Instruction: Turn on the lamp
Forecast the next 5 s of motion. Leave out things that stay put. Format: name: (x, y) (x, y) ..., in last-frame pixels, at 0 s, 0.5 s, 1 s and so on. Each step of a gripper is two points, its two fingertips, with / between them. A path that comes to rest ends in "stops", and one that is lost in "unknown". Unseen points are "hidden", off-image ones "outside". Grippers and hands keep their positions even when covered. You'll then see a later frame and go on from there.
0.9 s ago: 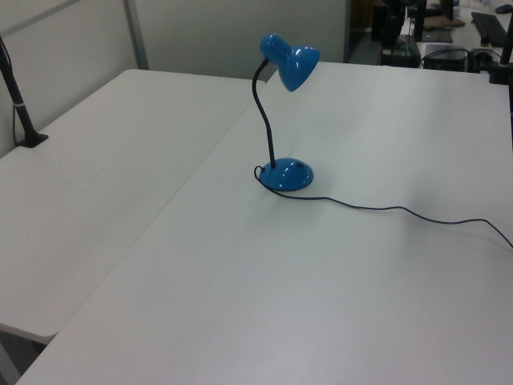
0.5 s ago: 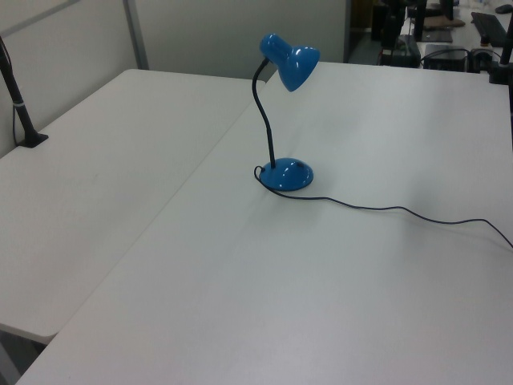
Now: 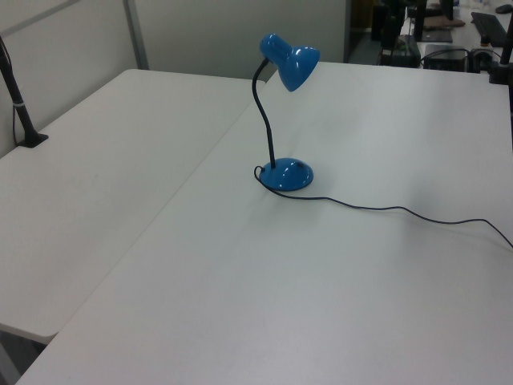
gripper: (391, 50)/(385, 64) (389, 50)/(388, 65) (388, 62)/(397, 77) (374, 92)/(378, 102) (347, 129)/(347, 129) (316, 148)/(316, 148) (303, 157)/(303, 158) (299, 160)/(299, 160) (296, 162)/(296, 163) stops

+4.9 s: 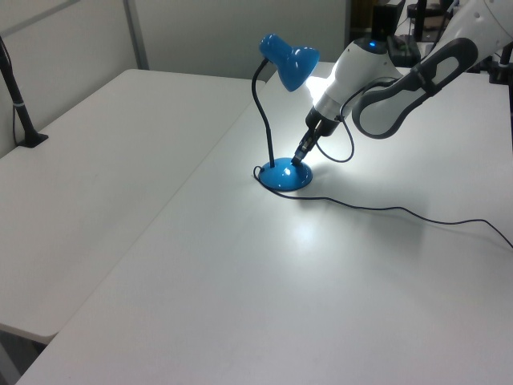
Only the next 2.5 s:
gripper: (295, 163)/(295, 163) (296, 162)/(296, 162) (325, 141)/(325, 142) (372, 111)/(370, 116) (392, 64)/(385, 78) (388, 45)/(379, 59)

